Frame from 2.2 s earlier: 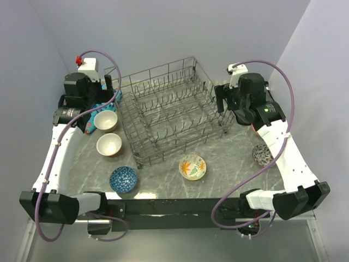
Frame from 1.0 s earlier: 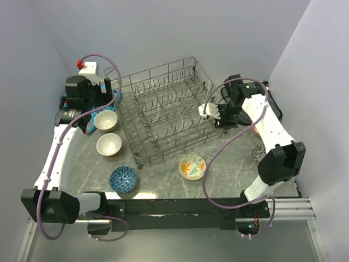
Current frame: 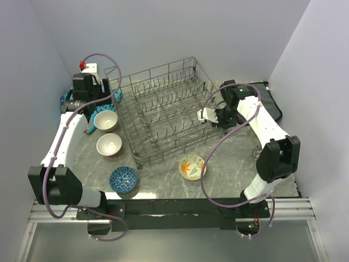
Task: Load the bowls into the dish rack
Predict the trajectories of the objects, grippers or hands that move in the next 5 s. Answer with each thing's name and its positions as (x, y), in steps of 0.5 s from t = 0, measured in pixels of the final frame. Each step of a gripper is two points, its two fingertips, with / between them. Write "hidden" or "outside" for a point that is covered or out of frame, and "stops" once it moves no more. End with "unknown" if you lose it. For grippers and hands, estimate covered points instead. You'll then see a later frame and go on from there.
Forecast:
wire dish rack: (169, 111) (170, 111) (172, 110) (178, 104) (182, 98) stops
robot's left gripper: (92, 98)/(108, 96) (113, 94)/(113, 93) (118, 86)/(118, 86) (130, 74)/(130, 74) (134, 70)/(134, 70) (133, 70)/(133, 70) (118, 69)/(131, 68) (88, 78)/(108, 77) (102, 91)/(119, 89) (98, 90)/(114, 87) (99, 90)/(114, 87)
robot's right gripper: (225, 128)/(224, 127) (224, 130)/(225, 127) (225, 136)/(225, 133) (224, 135)/(224, 133) (222, 133)/(223, 130) (222, 131)/(224, 129) (223, 126)/(228, 116) (253, 117)/(266, 116) (266, 116)/(276, 119) (263, 116)/(274, 118) (263, 119)/(274, 121)

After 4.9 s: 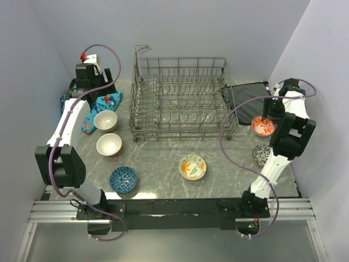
orange patterned bowl: (263, 126) (263, 126) (263, 126) (261, 126) (261, 114) (247, 70) hidden (224, 81) (219, 87) (218, 91) (217, 93)
robot's left gripper: (98, 90)/(114, 87) (99, 88)/(115, 85) (99, 88)/(115, 85) (99, 89)/(115, 86) (95, 89)/(112, 87) (84, 87)/(101, 83) (80, 94)/(97, 89) (81, 95)/(98, 90) (90, 98)/(108, 94) (102, 96)/(122, 96) (84, 98)/(104, 94)
robot's right gripper: (262, 121)/(273, 123) (268, 123)/(279, 125) (266, 126)/(273, 127) (266, 131)/(268, 131) (270, 121)/(270, 121) (260, 68)/(261, 68) (235, 75)/(236, 75) (233, 84)/(234, 84) (227, 91)/(227, 91) (225, 93)/(226, 92) (222, 96)/(223, 96)

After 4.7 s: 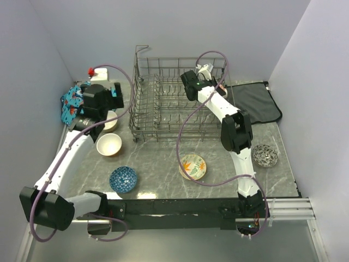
robot's left gripper: (97, 96)/(118, 95) (85, 98)/(106, 95) (88, 99)/(108, 96) (89, 95)/(109, 93) (139, 61)/(154, 62) (151, 75)/(165, 76) (171, 99)/(182, 101) (169, 97)/(181, 100) (165, 94)/(178, 98) (165, 97)/(178, 100) (163, 101)/(176, 104)
robot's right gripper: (225, 93)/(226, 93) (222, 96)/(223, 96) (216, 92)/(224, 89) (210, 88)/(223, 85) (234, 74)/(251, 76) (253, 132)/(271, 136) (257, 142)/(273, 146) (270, 149)/(286, 151) (272, 152)/(284, 154) (268, 160)/(275, 161) (269, 158)/(270, 158)

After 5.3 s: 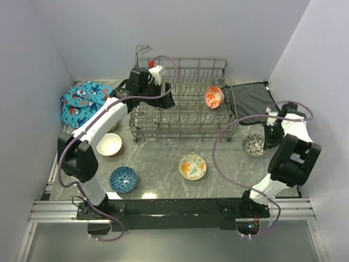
black-and-white patterned bowl with pink outside: (255, 145) (277, 113) (255, 94) (229, 74) (215, 68) (209, 73) (209, 80) (200, 87) (204, 88) (206, 86) (206, 86)
robot's left gripper: (161, 101)/(174, 104) (141, 91)/(157, 95) (120, 93)/(138, 95) (108, 94)/(125, 93) (105, 96)/(123, 94) (108, 99)/(125, 97) (111, 99)/(127, 97) (112, 100)/(129, 99) (114, 100)/(131, 99) (114, 99)/(130, 99) (113, 93)/(130, 93)
robot's right gripper: (265, 148)/(265, 148) (292, 116)/(293, 116) (270, 93)/(271, 93) (235, 79)/(235, 79) (219, 66)/(219, 66) (213, 67)/(214, 66) (213, 74)/(213, 74) (203, 82)/(203, 82) (209, 82)/(209, 82) stops

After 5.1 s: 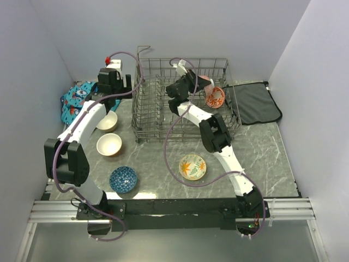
black-and-white patterned bowl with pink outside: (207, 86) (214, 73) (228, 63) (240, 53) (224, 50) (228, 81) (249, 119) (255, 136) (258, 143) stops
robot's left gripper: (113, 91)/(130, 91) (119, 68)/(136, 67) (143, 73)/(152, 70) (127, 94)/(140, 101) (121, 100)/(136, 108) (149, 110)/(158, 120) (181, 140)/(185, 156) (194, 150)/(197, 164) (203, 163)/(208, 172) (198, 170)/(203, 178) (195, 174)/(199, 181)
robot's right gripper: (209, 82)/(210, 82) (222, 62)/(223, 62) (239, 58)/(240, 58) (249, 51)/(250, 51) (256, 42)/(257, 43) (235, 85)/(236, 85) (261, 128)/(262, 128) (264, 148)/(265, 148) (270, 150)/(271, 150) stops

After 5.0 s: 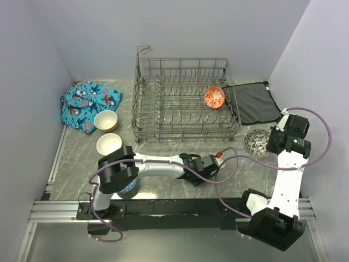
cream bowl with orange flowers: hidden hidden (200, 117) (202, 86) (206, 90) (206, 87) (205, 89) (203, 94) (202, 97) stops
robot's left gripper: (194, 174)/(198, 181) (202, 175)/(202, 175) (210, 120)/(210, 120) (207, 88)/(207, 88) (211, 89)/(211, 89) (211, 86)/(211, 86) (210, 86)/(210, 86) (207, 92)/(207, 92) (202, 92)/(205, 90) (200, 88)/(206, 85) (185, 75)/(193, 78)
robot's right gripper: (270, 148)/(271, 148) (269, 147)/(270, 147) (264, 148)/(265, 148) (265, 149)/(266, 149) stops

